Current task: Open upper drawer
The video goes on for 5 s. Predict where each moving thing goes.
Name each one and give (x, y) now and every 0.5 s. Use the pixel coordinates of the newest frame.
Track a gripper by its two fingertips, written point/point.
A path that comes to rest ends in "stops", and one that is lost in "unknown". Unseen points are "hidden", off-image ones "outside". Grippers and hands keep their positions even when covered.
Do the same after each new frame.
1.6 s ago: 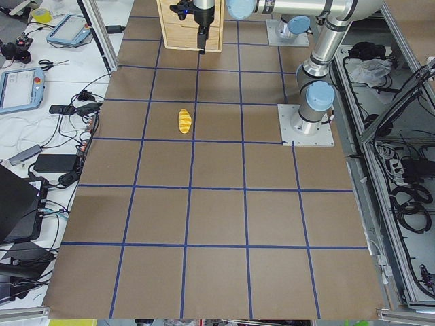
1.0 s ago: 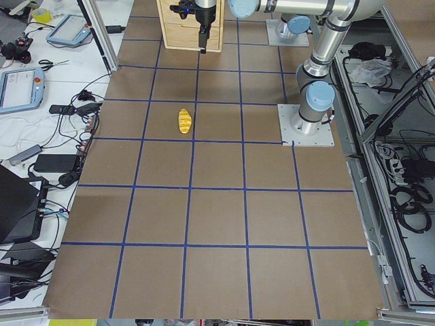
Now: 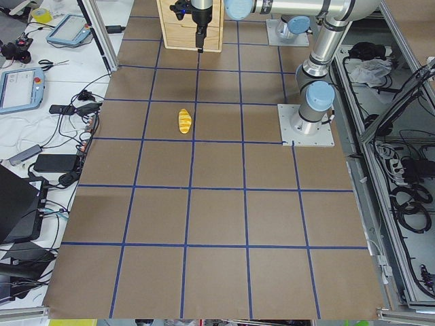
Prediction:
robot's left gripper: (204, 55)/(206, 39) (203, 55)/(205, 39) (200, 50)/(200, 35) (197, 42)/(197, 28) (194, 38)/(195, 24) (189, 32)/(188, 18) (188, 27)/(186, 13) (188, 26)/(186, 12) (190, 25)/(188, 12) stops

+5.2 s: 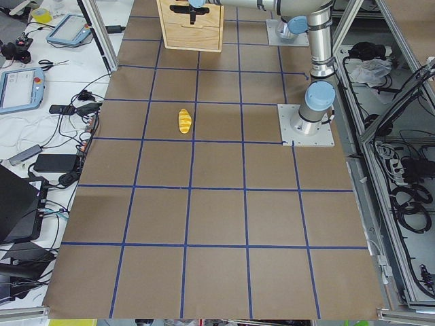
wooden drawer with black handle: (190, 10) (190, 10) (190, 10) (190, 12) (190, 13) (189, 14) (189, 16) (188, 19) (187, 21) stops
robot's left gripper: (192, 25)/(190, 11) (192, 26)/(190, 12) (192, 28)/(190, 14) (189, 28)/(188, 15) (189, 31)/(188, 18) (187, 33)/(187, 20) (185, 35)/(185, 23) (183, 39)/(182, 27) (182, 42)/(181, 30) (181, 44)/(180, 32) (180, 47)/(180, 35)

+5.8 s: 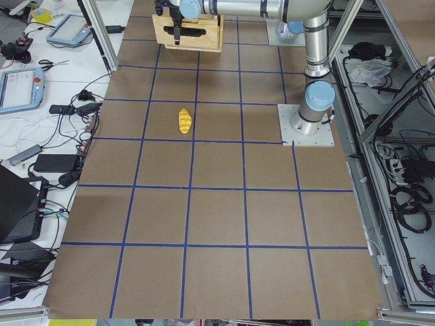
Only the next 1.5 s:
robot's left gripper: (180, 48)/(180, 36) (181, 44)/(180, 32) (175, 49)/(175, 35) (181, 64)/(181, 50)

